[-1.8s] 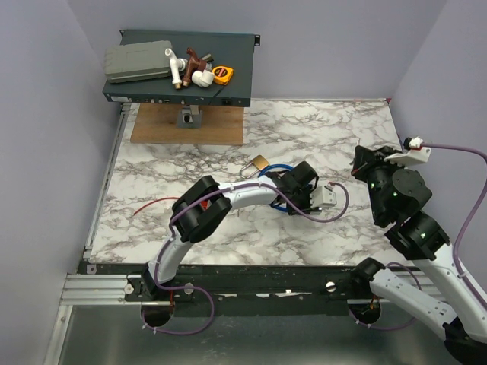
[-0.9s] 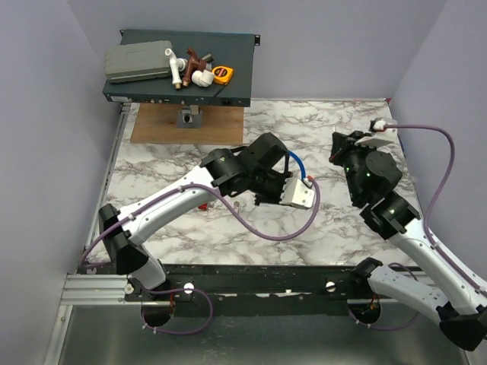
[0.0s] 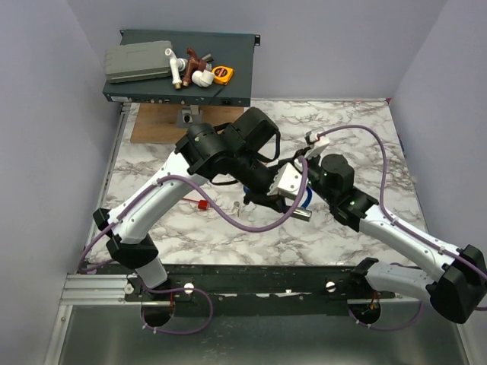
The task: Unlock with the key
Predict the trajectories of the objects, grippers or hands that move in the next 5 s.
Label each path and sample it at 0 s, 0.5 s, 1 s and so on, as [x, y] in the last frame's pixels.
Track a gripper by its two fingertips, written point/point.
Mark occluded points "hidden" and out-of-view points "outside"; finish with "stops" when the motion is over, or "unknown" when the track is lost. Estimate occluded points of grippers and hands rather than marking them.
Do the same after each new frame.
blue cable lock: [280, 198] [283, 199] [270, 227] [257, 247] [256, 247] [256, 247] [256, 247] [264, 245] [268, 198] [254, 167] [251, 158]
cable lock keys on a ring: hidden hidden [285, 199] hidden [307, 164] [307, 161] [308, 158] [312, 157] [304, 160] [304, 156] [300, 157]
robot's left gripper: [283, 208]/[283, 210] [288, 190]/[288, 191] [286, 174]/[286, 174] [272, 188]/[272, 192] [232, 227]/[221, 241] [239, 242]/[223, 250] [237, 263]/[221, 268] [244, 268]/[243, 269] [261, 225]/[259, 228] [251, 190]/[250, 195] [253, 190]/[252, 197]
robot's right gripper: [280, 160]/[280, 160] [281, 174]/[281, 174] [281, 187]/[281, 187] [297, 175]/[297, 175] [310, 165]/[310, 165] [310, 163]/[310, 163] [311, 158]/[311, 158] [314, 158]/[314, 158] [307, 159]/[307, 159] [305, 144]/[305, 144] [304, 154]/[304, 154]

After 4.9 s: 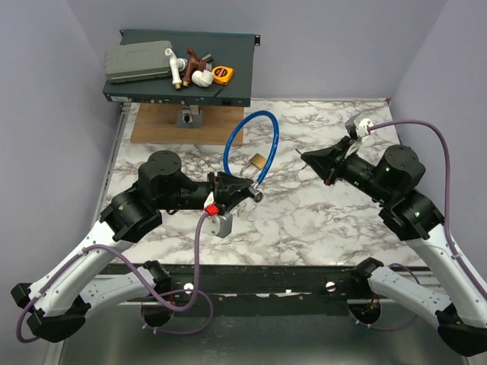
blue cable lock: [251, 156] [249, 169] [236, 189] [227, 228] [237, 226] [239, 228] stops
cable lock keys on a ring: [301, 155] [296, 163] [287, 173] [291, 198] [288, 209] [284, 219] [282, 225] [278, 227] [275, 226] stops
robot's left gripper: [254, 185]/[253, 192] [253, 200]/[251, 207] [248, 199]/[247, 204] [238, 230]/[237, 233] [249, 228]/[248, 231] [253, 235]/[251, 238] stops
robot's right gripper: [303, 153]/[303, 153] [308, 155]/[308, 155] [287, 171]/[287, 171] [292, 197]/[292, 197] [289, 208]/[289, 208] [283, 221]/[283, 221] [284, 225]/[284, 225] [279, 226]/[279, 226] stops

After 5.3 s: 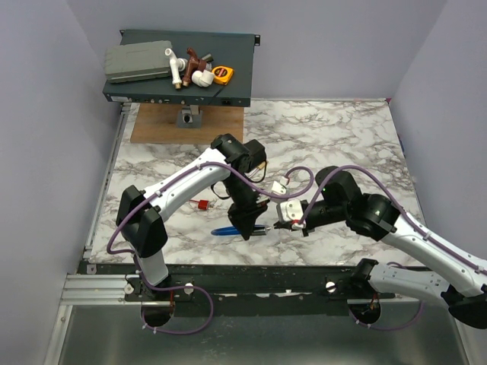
blue cable lock: [240, 230] [238, 225] [236, 220] [238, 216] [243, 213] [248, 210] [248, 209] [247, 210] [243, 209] [232, 206] [228, 197]
cable lock keys on a ring: [272, 227] [273, 222] [273, 216] hidden hidden hidden hidden hidden hidden hidden [266, 190]
robot's left gripper: [251, 235]/[250, 238] [250, 228]/[250, 231] [252, 224]/[252, 227] [254, 219]/[254, 222] [263, 210]/[263, 213] [263, 210]/[262, 213] [262, 211]/[261, 215] [253, 197]/[249, 221] [240, 177]/[242, 207] [246, 192]/[244, 210] [243, 194]/[243, 198]
robot's right gripper: [273, 226]/[273, 226] [272, 220]/[272, 220] [269, 216]/[268, 216] [269, 218]/[268, 209] [270, 224]/[267, 198] [263, 209]/[262, 203] [265, 207]/[265, 203] [269, 218]/[268, 211] [258, 206]/[258, 199] [251, 202]/[252, 194] [250, 199]/[252, 184]

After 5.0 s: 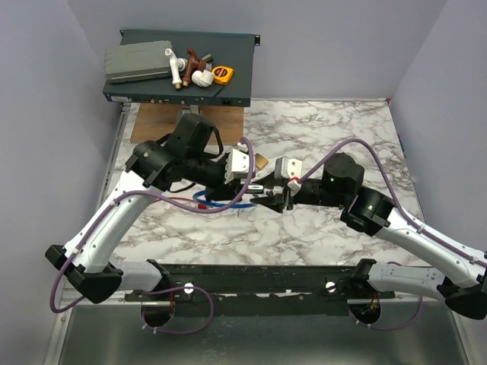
blue cable lock: [228, 197] [224, 205] [221, 209] [221, 209] [219, 208] [216, 206] [212, 196] [221, 197] [221, 197] [221, 198] [219, 191]
cable lock keys on a ring: [266, 190] [263, 201] [260, 207] [261, 207] [261, 204] [260, 204] hidden [266, 203] [265, 202] [266, 201] [261, 199]
robot's left gripper: [243, 194]/[243, 198] [235, 204]/[235, 208] [233, 208]/[233, 213] [235, 207]/[234, 212] [235, 206]/[235, 210] [234, 206]/[234, 211] [232, 198]/[232, 203] [237, 196]/[236, 201] [237, 196]/[236, 201] [237, 197]/[236, 202] [231, 191]/[231, 196]
robot's right gripper: [250, 199]/[251, 184] [265, 190]/[271, 168] [265, 202]/[267, 189] [263, 210]/[263, 198] [260, 206]/[261, 201] [257, 206]/[257, 202] [251, 201]/[251, 201] [259, 194]/[264, 175] [264, 205]/[266, 187] [261, 197]/[261, 197] [254, 193]/[254, 192]

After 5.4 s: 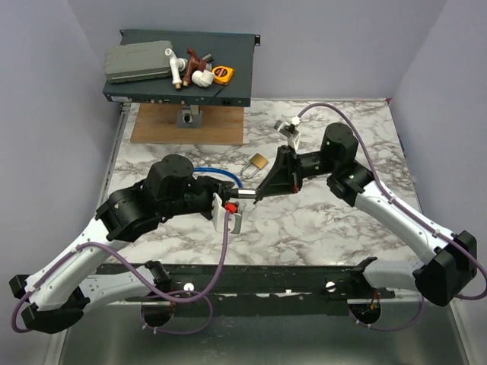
blue cable lock: [216, 185] [226, 185] [239, 187] [252, 189] [252, 189] [243, 188] [234, 186] [236, 186] [240, 205] stops
cable lock keys on a ring: [257, 198] [259, 195] [261, 193] [260, 190] [245, 172] [239, 163] hidden [230, 170] hidden hidden hidden
red cable lock: hidden hidden hidden [174, 205] [174, 205] [174, 205] [174, 205] [174, 208] [189, 242] stops
small silver keys: [237, 208] [237, 208] [237, 208] [237, 208] [237, 208] [237, 208] [237, 208] [238, 212] [285, 273] stops
robot's left gripper: [235, 186]/[234, 192] [237, 174]/[237, 179] [239, 170]/[239, 175] [245, 178]/[245, 180] [222, 170]/[223, 171] [211, 170]/[212, 171] [205, 172]/[205, 173] [201, 176]/[204, 179] [197, 185]/[205, 197] [197, 174]/[210, 194] [196, 176]/[209, 195]
robot's right gripper: [256, 193]/[256, 193] [262, 195]/[258, 193] [281, 176]/[277, 156] [283, 162]/[298, 149] [283, 165]/[299, 161] [272, 191]/[282, 185] [248, 210]/[255, 204] [235, 210]/[243, 203] [232, 209]/[242, 201] [252, 202]/[265, 192] [274, 193]/[298, 187]

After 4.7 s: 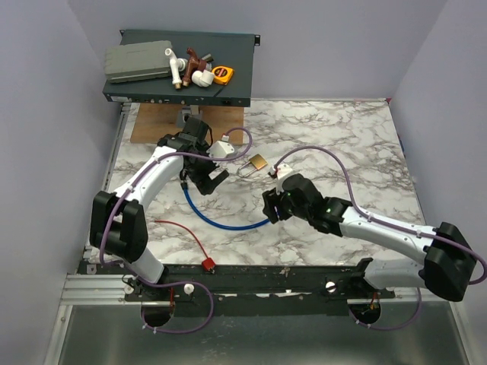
small silver keys: [285, 271] [285, 271] [285, 271] [285, 271] [285, 271] [285, 271] [285, 271] [284, 271] [284, 271] [284, 270] [278, 260]
robot's left gripper: [199, 172]/[212, 192] [181, 169]/[198, 186] [168, 178]/[189, 187] [171, 176]/[191, 186] [170, 170]/[190, 182] stops
robot's right gripper: [264, 209]/[278, 200] [293, 172]/[318, 174] [299, 182]/[323, 185] [281, 219]/[304, 221] [296, 241]/[319, 250] [276, 264]/[301, 263] [277, 268]/[297, 267] [277, 268]/[293, 267] [284, 269]/[289, 269] [286, 269]/[287, 269] [282, 262]/[282, 262]

